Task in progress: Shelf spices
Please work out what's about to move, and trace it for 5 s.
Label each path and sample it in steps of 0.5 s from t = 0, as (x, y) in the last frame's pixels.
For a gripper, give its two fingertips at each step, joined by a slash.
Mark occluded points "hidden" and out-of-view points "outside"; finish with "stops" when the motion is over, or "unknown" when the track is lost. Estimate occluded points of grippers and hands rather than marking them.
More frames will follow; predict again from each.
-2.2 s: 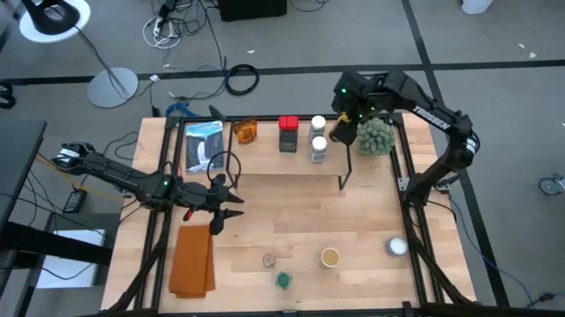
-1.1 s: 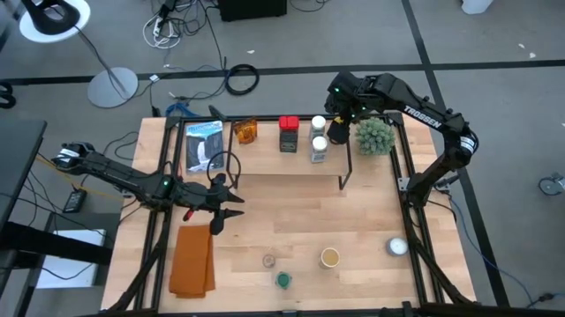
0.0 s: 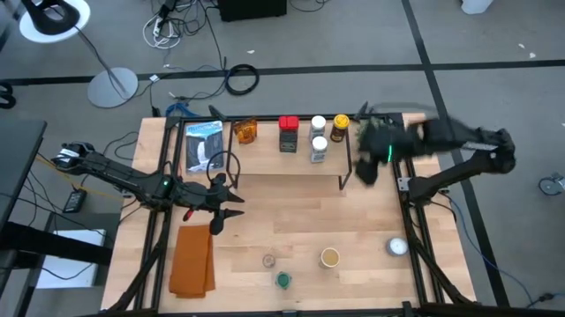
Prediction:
tan-lidded spice jar: (329, 259) (329, 259) (329, 259) (320, 256) (298, 251) (298, 251) (298, 251) (287, 237) (281, 228) (276, 221) (276, 221)
robot's left gripper: (245, 202)/(245, 212) (245, 202)/(245, 212) (245, 202)/(245, 212) (245, 202)/(245, 212) (245, 202)/(245, 212) (245, 202)/(245, 212) (248, 200)/(248, 210) (249, 199)/(249, 209) (249, 197)/(249, 208) (248, 202)/(248, 211) (259, 205)/(259, 214)
robot's right gripper: (351, 165)/(358, 152) (347, 230)/(351, 218) (344, 258)/(347, 248) (326, 260)/(327, 258) (312, 247)/(312, 246) (313, 261)/(313, 260) (305, 267)/(305, 267) (293, 247)/(293, 247) (283, 230)/(283, 230) (296, 236)/(296, 236) (308, 239)/(308, 239)

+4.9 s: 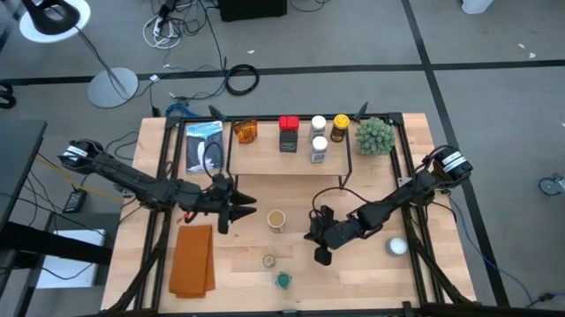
tan-lidded spice jar: (276, 221) (276, 221) (276, 221) (276, 221) (276, 221) (276, 221) (276, 221) (277, 220) (282, 218) (286, 216) (290, 216)
small clear shaker: (269, 261) (269, 261) (269, 262) (272, 266) (272, 267) (273, 267) (277, 267) (280, 265) (287, 262) stops
robot's left gripper: (257, 201)/(256, 210) (259, 225)/(264, 235) (261, 244)/(267, 252) (262, 244)/(269, 252) (263, 245)/(271, 254) (262, 240)/(275, 257) (267, 240)/(280, 257) (269, 229)/(282, 248) (274, 214)/(288, 230) (283, 211)/(293, 231) (288, 216)/(294, 228)
robot's right gripper: (305, 238)/(305, 238) (317, 241)/(317, 240) (321, 249)/(321, 249) (325, 256)/(325, 256) (326, 264)/(326, 264) stops

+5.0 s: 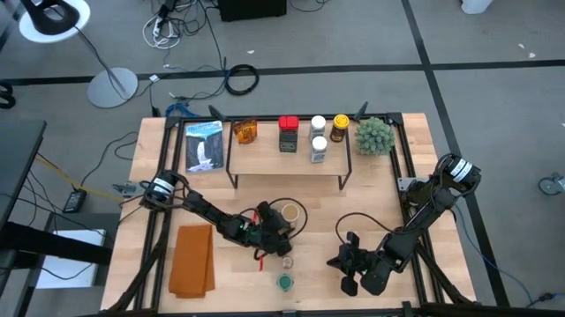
tan-lidded spice jar: (290, 216) (282, 210) (272, 178) (267, 152) (266, 146) (269, 147) (266, 149) (262, 149) (261, 145) (258, 150) (258, 150)
robot's left gripper: (288, 216)/(294, 228) (284, 209)/(293, 220) (265, 175)/(277, 183) (260, 157)/(274, 162) (259, 155)/(274, 161) (259, 155)/(275, 162) (261, 154)/(276, 163) (251, 155)/(267, 161) (252, 153)/(268, 158) (250, 153)/(270, 160) (250, 152)/(272, 161)

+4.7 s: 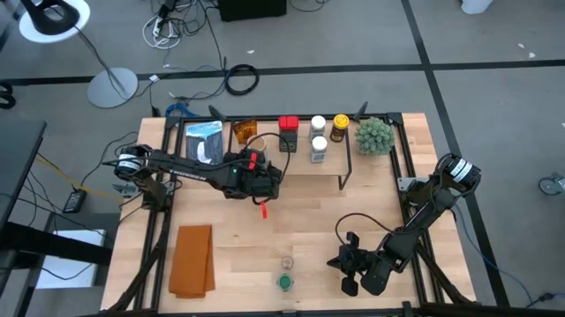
tan-lidded spice jar: (258, 150) (259, 150) (260, 150) (260, 150) (260, 150) (260, 150) (260, 150) (260, 149) (260, 146) (260, 144) (267, 139)
robot's left gripper: (249, 153)/(271, 160) (250, 150)/(272, 159) (251, 143)/(274, 153) (248, 135)/(272, 146) (245, 162)/(269, 178) (247, 193)/(268, 209) (247, 190)/(267, 205) (249, 172)/(266, 180) (253, 159)/(267, 165) (252, 150)/(266, 153) (260, 148)/(273, 152)

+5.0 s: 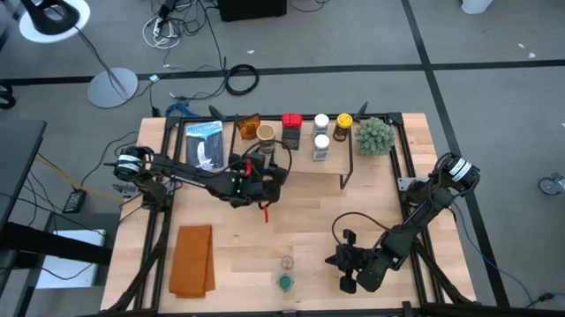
robot's left gripper: (260, 148)/(273, 152) (263, 148)/(276, 152) (264, 141)/(278, 145) (263, 137)/(276, 140) (265, 141)/(278, 145) (263, 166)/(277, 173) (245, 206)/(256, 218) (237, 217)/(247, 228) (241, 231)/(248, 243) (252, 243)/(257, 256) (253, 248)/(256, 262)
robot's right gripper: (326, 261)/(326, 261) (326, 261)/(326, 261) (326, 261)/(326, 261) (326, 261)/(326, 261) (326, 261)/(326, 261) (325, 262)/(325, 262) (319, 270)/(319, 270) (304, 269)/(304, 269) (287, 276)/(287, 275) (284, 274)/(285, 271) (280, 272)/(283, 266)

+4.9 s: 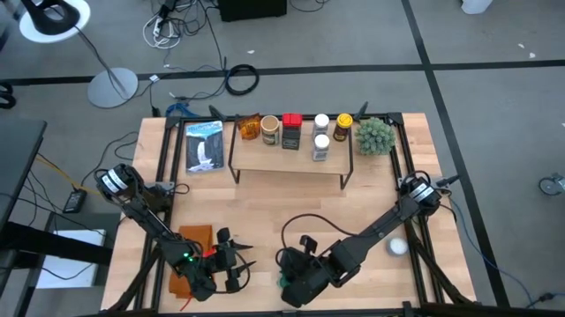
green-lidded spice jar: (285, 283) (285, 283) (285, 283) (287, 281) (290, 279) hidden hidden hidden (278, 254) (273, 194) (272, 153)
small clear shaker: hidden hidden (287, 262) hidden hidden hidden hidden hidden hidden (287, 243) (287, 243)
robot's left gripper: (253, 248)/(256, 262) (253, 247)/(256, 261) (253, 247)/(256, 261) (253, 247)/(256, 261) (253, 248)/(256, 262) (253, 247)/(256, 262) (253, 247)/(256, 262) (253, 247)/(256, 262) (253, 247)/(256, 262) (254, 248)/(257, 262) (262, 234)/(266, 247)
robot's right gripper: (281, 272)/(283, 267) (278, 280)/(285, 262) (288, 296)/(298, 275) (286, 302)/(295, 282) (286, 274)/(294, 256) (286, 272)/(292, 253) (280, 274)/(285, 256) (280, 271)/(282, 257) (277, 258)/(279, 244) (273, 199)/(275, 186) (272, 158)/(275, 147)

